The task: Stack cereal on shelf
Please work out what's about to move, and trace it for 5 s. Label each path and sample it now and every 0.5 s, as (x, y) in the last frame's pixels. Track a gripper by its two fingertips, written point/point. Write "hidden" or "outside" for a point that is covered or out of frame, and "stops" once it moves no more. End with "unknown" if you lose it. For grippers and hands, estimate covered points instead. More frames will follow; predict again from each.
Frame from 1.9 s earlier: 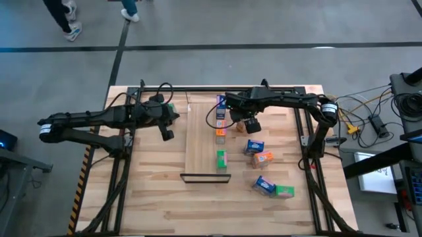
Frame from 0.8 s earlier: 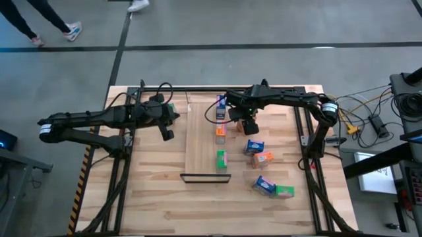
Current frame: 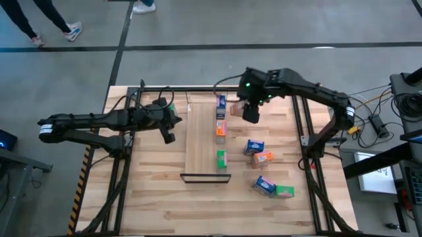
orange cereal box: (241, 109) (223, 113) (202, 129) (195, 134) (198, 134) stops
robot's left gripper: (182, 119)/(182, 119) (180, 123)/(180, 123) (173, 119)/(173, 119) (170, 119)/(170, 119) (171, 120)/(171, 120) (171, 119)/(171, 119) (174, 131)/(174, 131) (181, 138)/(181, 138) (187, 142)/(187, 142) (198, 141)/(198, 141) (197, 140)/(197, 140)
robot's right gripper: (242, 108)/(244, 101) (230, 113)/(231, 105) (207, 130)/(210, 122) (195, 136)/(197, 128) (198, 134)/(201, 126) (198, 135)/(202, 125) (200, 135)/(202, 125) (209, 139)/(209, 133) (214, 137)/(214, 132) (223, 135)/(223, 132) (227, 137)/(228, 134)

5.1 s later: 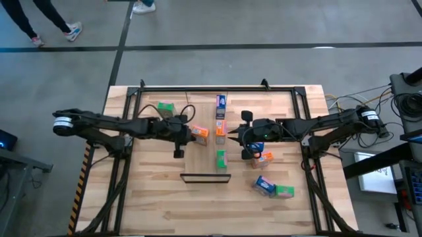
orange cereal box: (200, 136) (201, 134) (203, 131) (204, 131) (205, 132) stops
robot's left gripper: (195, 139)/(195, 139) (197, 132)/(197, 132) (194, 127)/(194, 127) (197, 124)/(197, 124) (200, 122)/(200, 122) (198, 121)/(198, 121) (197, 129)/(197, 129) (200, 129)/(200, 129) (202, 135)/(202, 135) stops

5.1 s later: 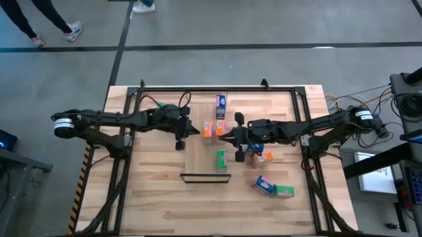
robot's right gripper: (218, 138)/(218, 138) (208, 136)/(208, 136) (205, 141)/(205, 141) (205, 139)/(205, 139) (204, 137)/(204, 137) (206, 141)/(206, 141) (206, 139)/(206, 139) (206, 135)/(206, 135) (211, 136)/(211, 136) (240, 142)/(240, 142) (250, 147)/(251, 143)

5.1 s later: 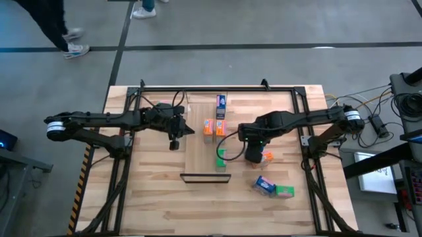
blue cereal box: (254, 147) (254, 147) (254, 147) (253, 147) (251, 145) (243, 137) (228, 118) (215, 104) (205, 95) (200, 100) (199, 105)
robot's left gripper: (194, 133)/(194, 133) (194, 133)/(194, 133) (194, 133)/(194, 133) (194, 133)/(194, 133) (194, 132)/(194, 132) (190, 129)/(190, 129) (187, 124)/(187, 124) (182, 120)/(182, 120) (179, 121)/(179, 121) stops
robot's right gripper: (250, 149)/(251, 143) (252, 150)/(254, 139) (250, 151)/(253, 141) (249, 150)/(251, 143) (249, 148)/(251, 143) (245, 140)/(246, 135) (237, 116)/(239, 110) (217, 102)/(220, 96) (205, 94)/(208, 88) (200, 100)/(202, 95) (199, 105)/(201, 99)

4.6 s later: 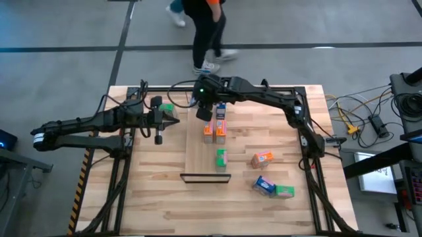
robot's left gripper: (179, 121)/(179, 121) (179, 121)/(179, 121) (179, 121)/(179, 121) (179, 121)/(179, 121) (183, 122)/(183, 122) (191, 113)/(191, 113) (192, 109)/(192, 109) (193, 106)/(193, 106) (195, 105)/(195, 105) stops
robot's right gripper: (200, 102)/(202, 96) (199, 106)/(201, 101) (199, 107)/(201, 100) (199, 106)/(201, 98) (205, 100)/(205, 97) (209, 99)/(209, 98) (207, 102)/(207, 102) (209, 107)/(209, 107) (208, 107)/(208, 107) (207, 109)/(207, 109) (206, 110)/(206, 109)

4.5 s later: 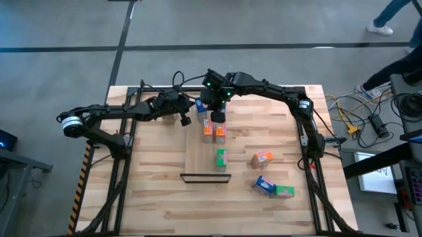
robot's left gripper: (195, 103)/(195, 103) (195, 102)/(195, 102) (193, 105)/(193, 105) (194, 105)/(194, 105) (195, 106)/(195, 106) (195, 107)/(195, 107) (194, 110)/(194, 110) (196, 112)/(196, 112) (197, 112)/(197, 112) (197, 108)/(197, 108) (196, 108)/(196, 108)
robot's right gripper: (207, 109)/(207, 109) (206, 110)/(206, 109) (206, 105)/(206, 105) (204, 107)/(204, 107) (205, 106)/(205, 106) (207, 103)/(207, 103) (216, 104)/(216, 104) (221, 110)/(221, 110) (225, 111)/(225, 111) stops

